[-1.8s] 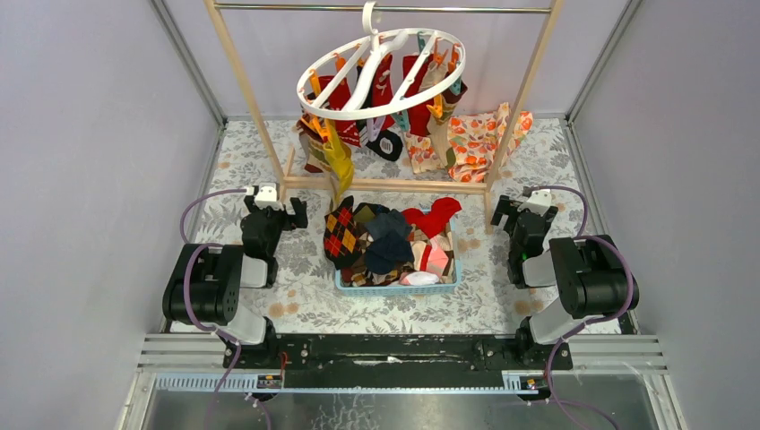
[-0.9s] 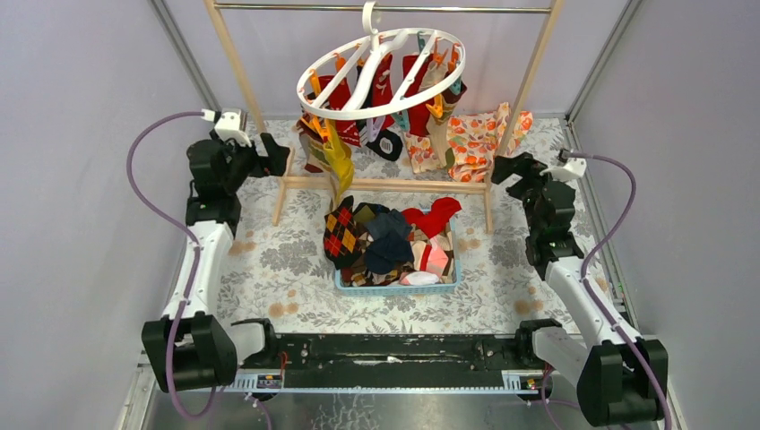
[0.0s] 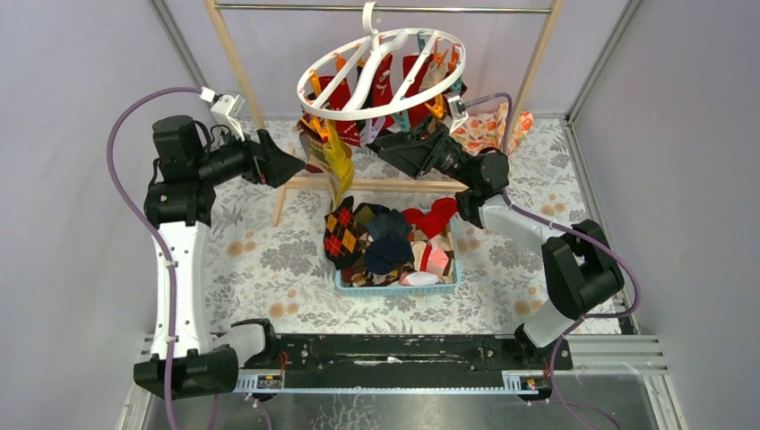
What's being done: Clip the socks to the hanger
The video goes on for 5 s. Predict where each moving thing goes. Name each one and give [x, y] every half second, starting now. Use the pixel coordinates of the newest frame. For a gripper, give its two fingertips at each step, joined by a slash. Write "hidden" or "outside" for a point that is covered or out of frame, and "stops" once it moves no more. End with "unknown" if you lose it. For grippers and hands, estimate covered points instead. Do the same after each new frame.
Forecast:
robot's left gripper: [279, 153]/[305, 162] [280, 156]/[306, 166] [282, 155]/[307, 166] [280, 154]/[306, 165] [287, 137]/[316, 148] [315, 124]/[344, 136] [327, 117]/[354, 126] [338, 119]/[349, 123] [338, 114]/[340, 114] stops
robot's right gripper: [378, 151]/[375, 140] [374, 141]/[369, 132] [368, 138]/[363, 131] [361, 139]/[361, 138] [349, 136]/[349, 136] [339, 140]/[339, 140] [338, 139]/[339, 138] [335, 138]/[336, 138] [336, 164]/[362, 153] [368, 221]/[396, 206] [361, 246]/[387, 228]

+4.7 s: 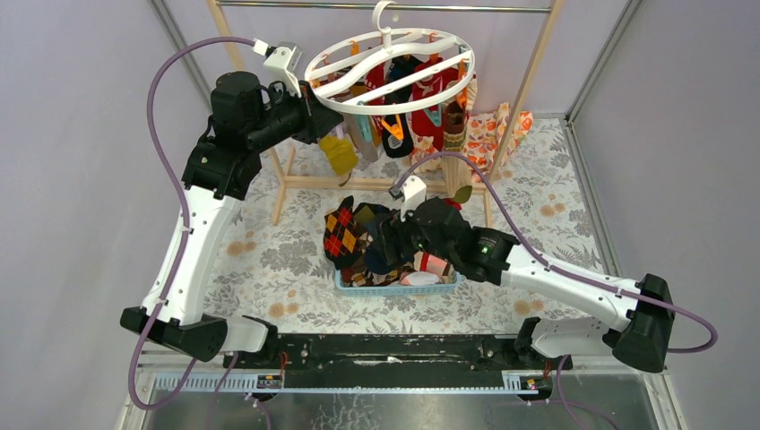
black, red and orange argyle sock: [342, 233] [342, 233] [342, 234] [345, 233] [348, 232] [355, 233] [361, 234] stops
robot's right gripper: [374, 243]/[399, 226] [348, 234]/[374, 219] [341, 210]/[365, 205] [346, 205]/[346, 205] [353, 200]/[353, 200] [358, 198]/[358, 198] [391, 220]/[397, 219] [389, 198]/[414, 193] [387, 205]/[412, 209] [380, 212]/[401, 218] [392, 217]/[392, 217]

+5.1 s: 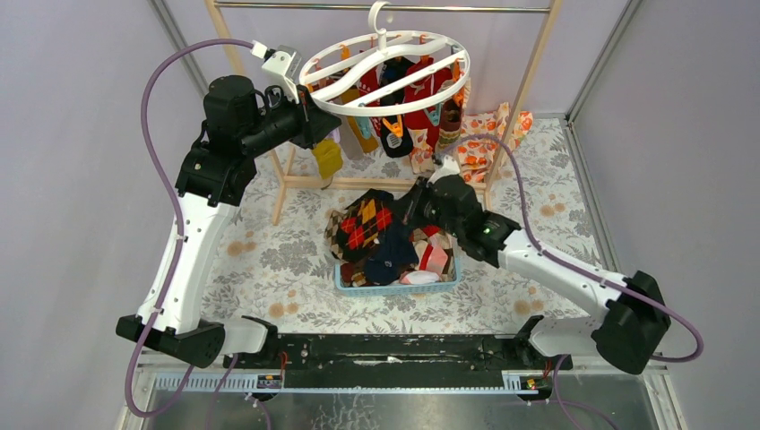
black, red and orange argyle sock: [363, 226] [374, 217] [383, 210] [376, 212] [369, 213] [362, 215] [358, 217] [374, 223] [389, 229] stops
robot's right gripper: [392, 206]/[392, 206] [403, 181]/[403, 181] [394, 194]/[394, 194] [415, 207]/[415, 207] [391, 207]/[391, 207] [353, 207]/[353, 207] [358, 202]/[358, 202] [420, 221]/[422, 222] [411, 219]/[441, 213] [370, 255]/[389, 224] [367, 251]/[379, 227]

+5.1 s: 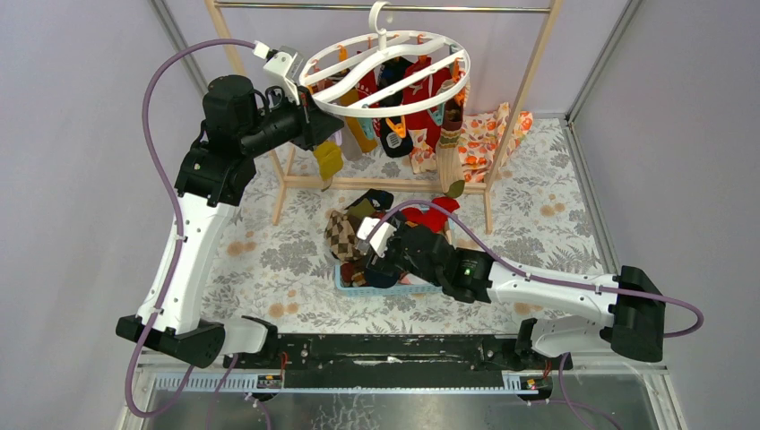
black, red and orange argyle sock: [389, 229] [389, 222] [389, 215] [380, 209] [371, 204] [365, 200] [359, 196] [359, 195] [357, 194] [355, 191] [351, 188]
robot's left gripper: [340, 120]/[342, 121] [340, 121]/[343, 122] [345, 124]/[346, 125] [355, 127]/[356, 128] [357, 128]/[359, 129] [350, 123]/[352, 123] [344, 119]/[346, 119] stops
robot's right gripper: [370, 251]/[382, 227] [382, 235]/[382, 235] [390, 202]/[390, 202] [364, 196]/[364, 196] [360, 181]/[360, 181] [359, 170]/[359, 170] [347, 167]/[347, 167] [347, 164]/[347, 164] [343, 161]/[343, 161] [341, 154]/[341, 154] [341, 149]/[341, 149]

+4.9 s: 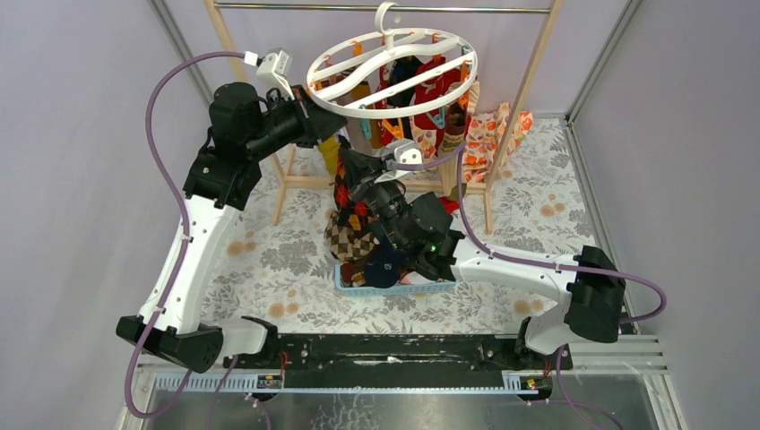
black, red and orange argyle sock: [352, 189] [348, 186] [345, 183] [342, 180] [339, 179] [340, 174] [344, 171] [346, 169] [338, 162] [331, 155] [338, 152]
robot's left gripper: [342, 119]/[344, 119] [338, 118]/[348, 118] [335, 117]/[345, 118] [335, 117]/[344, 118] [332, 116]/[342, 117] [313, 116]/[342, 117] [331, 120]/[361, 127] [355, 123]/[380, 131] [344, 110]/[367, 116] [345, 107]/[366, 111] [348, 104]/[360, 105]
robot's right gripper: [342, 148]/[342, 148] [340, 149]/[342, 148] [347, 152]/[374, 142] [354, 146]/[377, 141] [354, 130]/[371, 127] [356, 127]/[360, 126] [353, 128]/[358, 127] [352, 130]/[356, 128] [350, 131]/[354, 130] stops

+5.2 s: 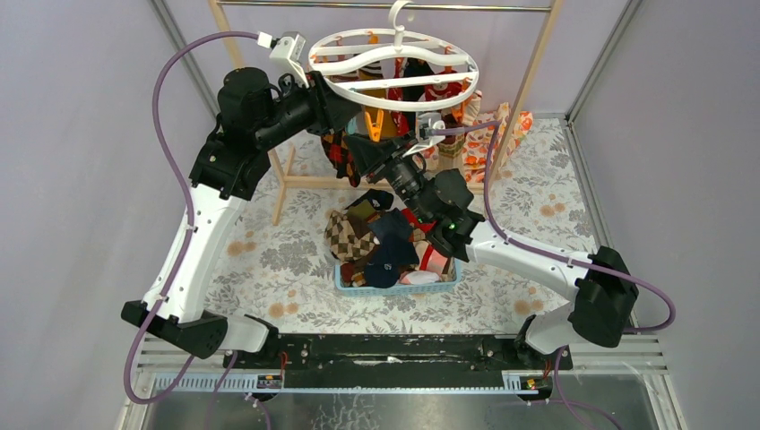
brown and beige checkered sock: [348, 238] [348, 238] [348, 238] hidden hidden [365, 220] [385, 230] [396, 239] [390, 239] [386, 240] [382, 244]
navy blue sock: [389, 251] [389, 251] [389, 251] [389, 251] [390, 254] [391, 259] [391, 267] stops
robot's right gripper: [344, 137]/[351, 134] [368, 177]/[390, 171] [359, 229]/[383, 215] [320, 237]/[340, 217] [343, 230]/[343, 230] [359, 209]/[359, 209] [411, 235]/[413, 234] [405, 232]/[428, 221] [387, 241]/[400, 233] [384, 201]/[384, 201] [369, 185]/[369, 185]

